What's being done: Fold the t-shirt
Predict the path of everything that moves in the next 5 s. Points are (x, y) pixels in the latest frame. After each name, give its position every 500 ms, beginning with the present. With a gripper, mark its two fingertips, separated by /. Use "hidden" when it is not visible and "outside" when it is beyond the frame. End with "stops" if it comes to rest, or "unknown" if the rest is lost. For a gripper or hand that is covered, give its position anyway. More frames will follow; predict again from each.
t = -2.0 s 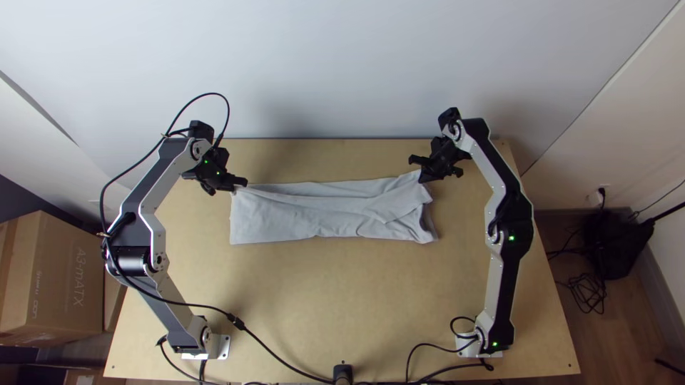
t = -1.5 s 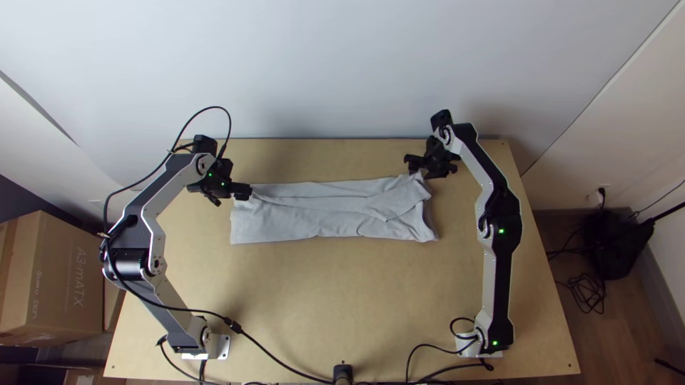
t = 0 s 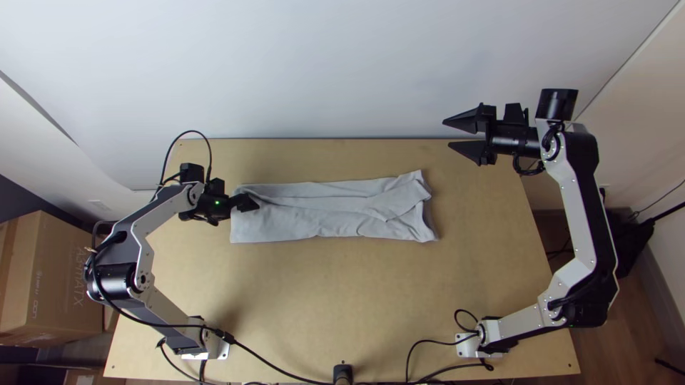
light grey t-shirt: (334, 211) (315, 212) (267, 217) (270, 216) (286, 213) (299, 211) (304, 211) stops
robot's left gripper: (243, 214)/(261, 207) (222, 219)/(241, 211) (159, 232)/(184, 224) (171, 193)/(203, 203) (227, 166)/(251, 190) (277, 159)/(294, 186) (313, 173)/(326, 198) (353, 162)/(371, 186) (265, 117)/(303, 133) (186, 125)/(228, 127) (168, 129)/(210, 128)
robot's right gripper: (441, 118)/(448, 143) (441, 125)/(447, 149) (438, 133)/(446, 156) (443, 142)/(456, 161) (449, 149)/(462, 168) (451, 168)/(464, 186) (455, 186)/(468, 204) (441, 205)/(455, 220) (381, 194)/(399, 204) (328, 187)/(353, 187) (335, 193)/(360, 190)

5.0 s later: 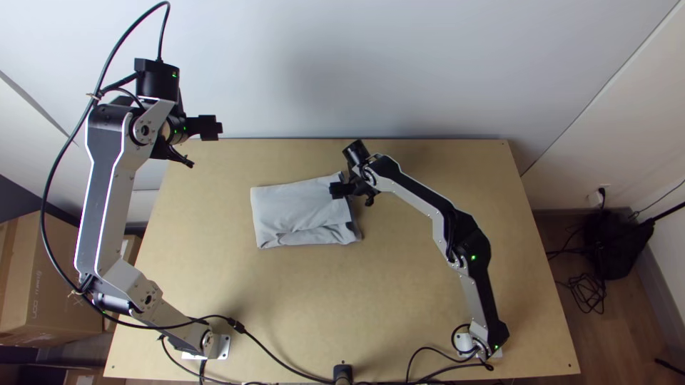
light grey t-shirt: (305, 212) (305, 212) (305, 212) (341, 196) (437, 170) (455, 172) (474, 174) stops
robot's left gripper: (168, 129)/(210, 128) (164, 130)/(207, 128) (143, 133)/(187, 129) (129, 136)/(174, 131) (127, 136)/(172, 132) (125, 137)/(170, 132) (126, 127)/(170, 121) (63, 118)/(116, 105) (107, 212)/(152, 202) (142, 241)/(178, 229) (162, 239)/(194, 229)
robot's right gripper: (335, 193)/(360, 190) (337, 197)/(359, 201) (330, 206)/(348, 213) (371, 184)/(386, 196) (463, 169)/(472, 188) (505, 173)/(516, 192) (557, 103)/(591, 112) (601, 43)/(667, 48) (630, 202)/outside (526, 225)/(566, 225) (461, 226)/(496, 222)

